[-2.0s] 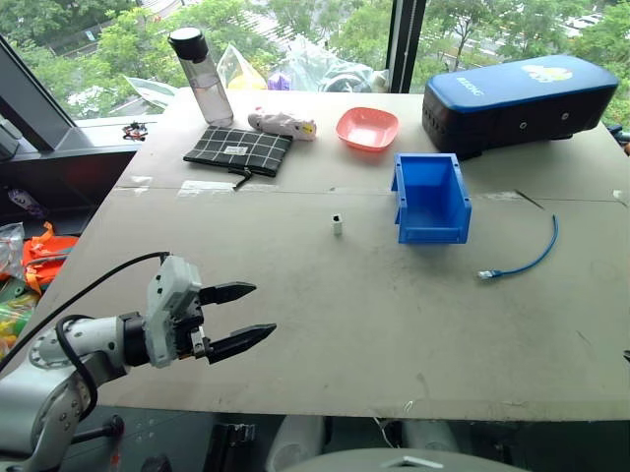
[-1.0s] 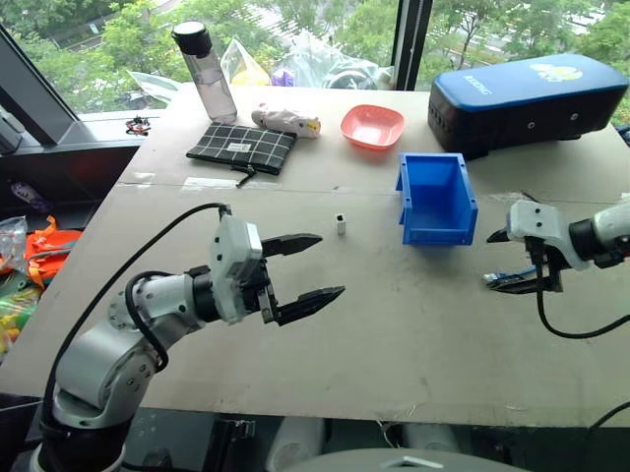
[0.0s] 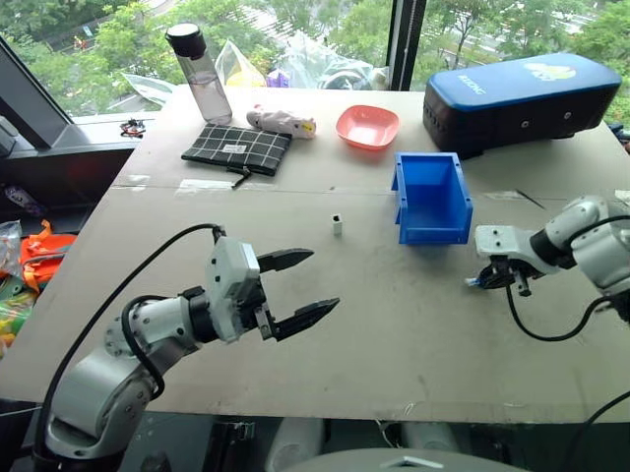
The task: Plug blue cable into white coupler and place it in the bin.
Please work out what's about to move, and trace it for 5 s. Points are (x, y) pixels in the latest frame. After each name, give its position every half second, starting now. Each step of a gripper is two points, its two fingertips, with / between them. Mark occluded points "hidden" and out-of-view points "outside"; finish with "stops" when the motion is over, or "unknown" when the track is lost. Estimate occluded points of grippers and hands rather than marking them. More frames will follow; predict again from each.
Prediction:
blue network cable: (518, 266) (447, 276) (444, 269) (444, 269) (444, 269) (467, 239) (467, 226) (473, 226) (481, 226) (497, 229) (495, 230)
left gripper: (314, 252)/(341, 299) (318, 269)/(339, 318) (339, 264)/(357, 308) (383, 262)/(398, 298) (391, 276)/(397, 288) (411, 256)/(413, 261) (418, 244)/(419, 248) (421, 245)/(422, 249) (402, 244)/(407, 254) (321, 233)/(342, 264) (323, 217)/(344, 244)
right gripper: (477, 278)/(476, 285) (404, 286)/(403, 298) (411, 268)/(406, 305) (462, 277)/(441, 322) (481, 299)/(453, 341) (454, 284)/(431, 303) (432, 248)/(422, 254) (423, 230)/(419, 233) (429, 230)/(425, 233) (447, 230)/(444, 233) (445, 232)/(441, 235)

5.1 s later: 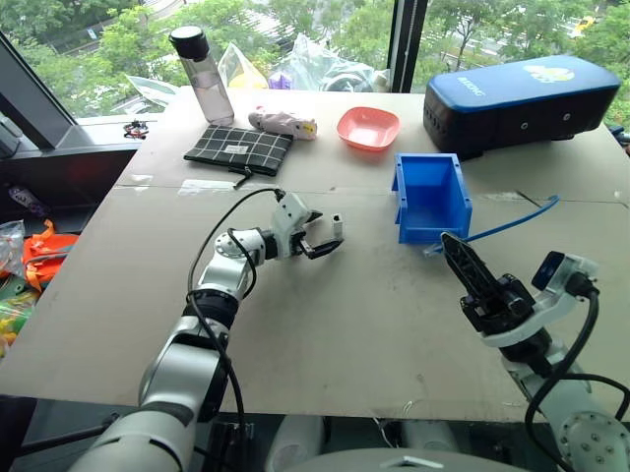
blue network cable: (494, 230) (505, 237) (502, 240) (503, 242) (507, 247) (507, 245) (504, 245) (502, 246) (498, 246) (495, 247) (504, 257)
left gripper: (323, 214)/(345, 240) (335, 223)/(338, 228) (331, 221)/(339, 239) (316, 205)/(330, 235) (329, 200)/(345, 227) (329, 202)/(349, 223) (331, 206)/(354, 225) (337, 219)/(363, 241) (337, 223)/(361, 246) (324, 214)/(338, 243) (341, 212)/(352, 242)
right gripper: (445, 232)/(441, 235) (451, 237)/(447, 240) (449, 241)/(445, 244) (448, 244)/(443, 247) (448, 248)/(444, 251) (448, 245)/(444, 248) (444, 246)/(440, 249) (443, 246)/(439, 249) (440, 247)/(435, 250) (437, 247)/(433, 250) (442, 257)/(437, 260)

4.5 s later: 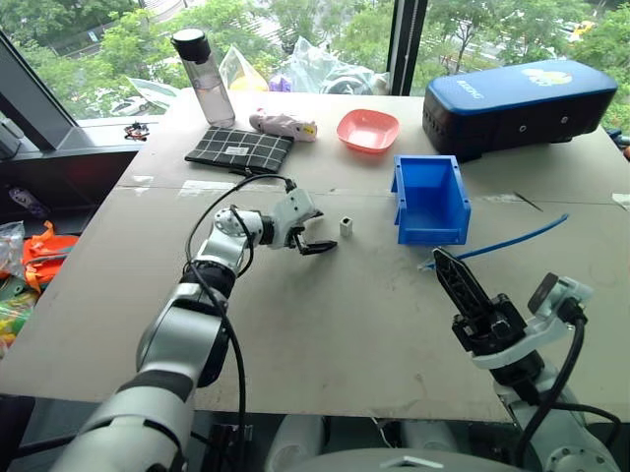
blue network cable: (495, 247) (504, 257) (511, 267) (512, 272) (509, 261) (507, 250) (466, 224) (413, 207) (412, 208) (408, 208) (398, 208)
white coupler: (344, 227) (344, 227) (344, 227) (344, 227) (347, 231) (351, 234) (363, 248) (374, 275) (371, 278) (369, 279) (366, 279)
left gripper: (324, 214)/(338, 243) (341, 212)/(352, 242) (353, 210)/(362, 242) (345, 211)/(352, 244) (349, 219)/(355, 244) (354, 227)/(358, 245) (367, 244)/(372, 257) (376, 268)/(381, 281) (374, 272)/(379, 285) (371, 273)/(376, 286) (369, 274)/(373, 286)
right gripper: (437, 247)/(433, 250) (442, 257)/(437, 260) (446, 265)/(441, 268) (448, 271)/(443, 274) (441, 265)/(435, 269) (434, 259)/(426, 263) (405, 253)/(396, 259) (377, 254)/(369, 261) (373, 252)/(366, 259) (371, 253)/(364, 261) (367, 258)/(361, 269)

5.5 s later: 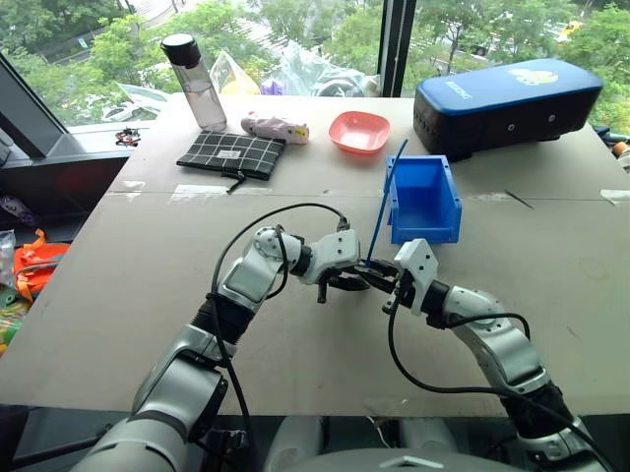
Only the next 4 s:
blue network cable: (381, 210) (374, 211) (371, 212) (373, 213) (379, 213) (417, 213) (484, 115) (454, 126) (418, 143)
white coupler: (362, 279) (360, 280) (358, 281) (357, 281) (360, 277) (376, 272) (427, 178) (425, 192) (411, 214)
left gripper: (366, 274)/(370, 286) (363, 276)/(367, 288) (361, 276)/(365, 288) (360, 276)/(363, 288) (372, 264)/(375, 291) (345, 247)/(358, 285) (348, 221)/(375, 258) (341, 225)/(372, 260) (337, 227)/(369, 261)
right gripper: (360, 260)/(354, 267) (357, 262)/(350, 270) (354, 264)/(348, 272) (354, 264)/(348, 272) (356, 264)/(349, 271) (381, 249)/(375, 256) (437, 149)/(431, 154) (438, 154)/(432, 160) (430, 165)/(423, 173)

